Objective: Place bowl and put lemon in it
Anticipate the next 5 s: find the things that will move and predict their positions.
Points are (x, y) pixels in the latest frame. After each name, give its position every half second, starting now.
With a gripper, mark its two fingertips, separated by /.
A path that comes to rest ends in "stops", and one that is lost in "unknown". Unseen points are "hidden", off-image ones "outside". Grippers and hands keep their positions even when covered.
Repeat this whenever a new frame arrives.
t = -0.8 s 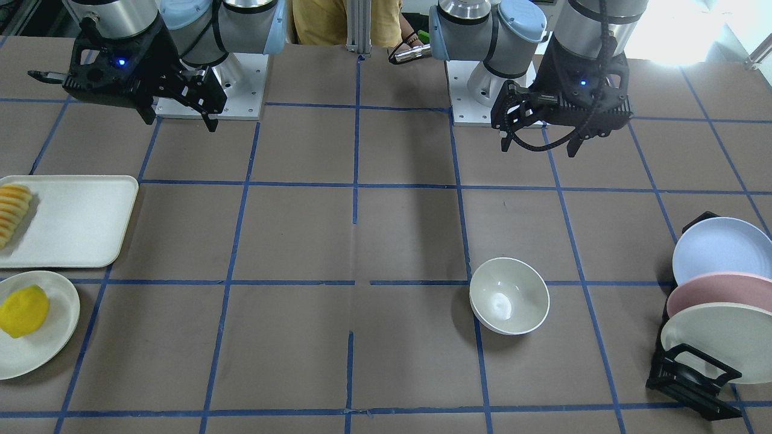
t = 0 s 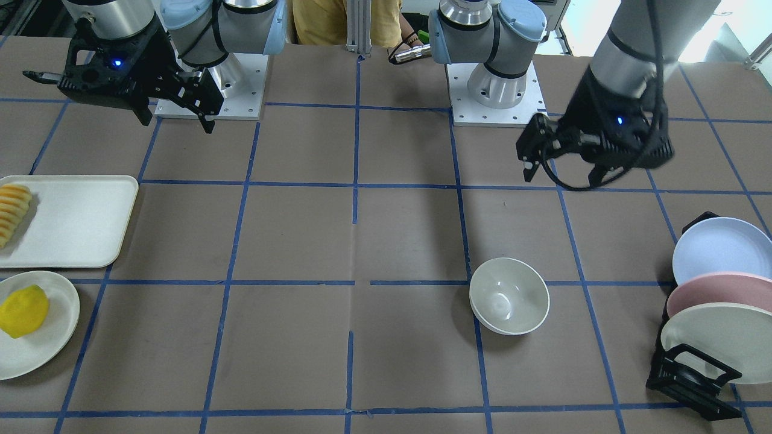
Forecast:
white bowl: (509, 295) (509, 295) (509, 295) (509, 295) (510, 295) (456, 286) (406, 280) (367, 279) (352, 278) stops
yellow lemon: (23, 311) (23, 311) (23, 311) (23, 311) (23, 311) (22, 313) (25, 307) (31, 295) (94, 285) (188, 278) (282, 270)
robot's left gripper: (591, 196)/(533, 191) (590, 290)/(540, 283) (578, 307)/(534, 302) (553, 307)/(530, 304) (535, 304)/(535, 304) (507, 296)/(507, 296) (421, 284)/(421, 284) (388, 283)/(388, 283) (403, 282)/(385, 281) (488, 246)/(439, 245) (540, 185)/(485, 185)
robot's right gripper: (210, 132)/(153, 124) (154, 177)/(100, 167) (75, 269)/(20, 265) (52, 300)/outside (51, 307)/outside (48, 309)/outside (38, 308)/(4, 306) (51, 287)/(16, 285) (135, 271)/(101, 269) (230, 269)/(197, 264) (303, 267)/(271, 261)

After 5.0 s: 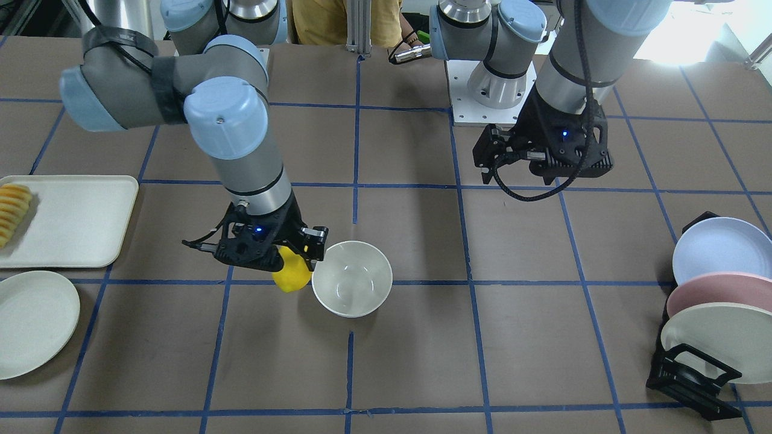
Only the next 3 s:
yellow lemon: (291, 269) (331, 276) (348, 282) stops
robot's left gripper: (541, 182)/(486, 181) (549, 167)/(491, 160) (559, 159)/(501, 153) (562, 150)/(504, 145) (569, 144)/(510, 140) stops
robot's right gripper: (309, 267)/(278, 262) (354, 272)/(325, 269) (364, 280)/(336, 277) (362, 281)/(335, 278) (363, 282)/(334, 278) (364, 280)/(318, 275) (331, 270)/(282, 263)

